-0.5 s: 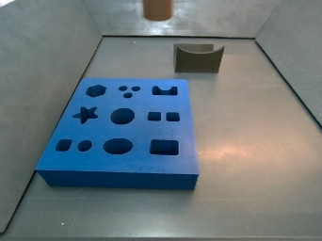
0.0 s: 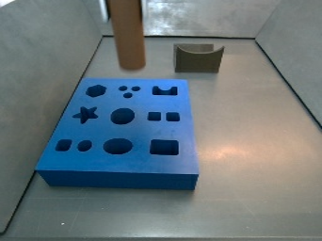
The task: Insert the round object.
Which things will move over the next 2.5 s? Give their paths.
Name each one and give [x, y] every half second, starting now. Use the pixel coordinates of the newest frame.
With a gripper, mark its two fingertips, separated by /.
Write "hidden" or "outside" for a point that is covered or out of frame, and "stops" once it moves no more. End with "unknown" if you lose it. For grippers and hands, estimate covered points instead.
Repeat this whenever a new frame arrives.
brown cylinder: [128, 31] [126, 64] [123, 86] [117, 92] [121, 100] [128, 109]
robot gripper: [107, 21]/[144, 20] [108, 57]/[141, 56] [106, 81]/[137, 81] [100, 89]/[131, 90] [106, 99]/[135, 100] [114, 109]/[142, 111]

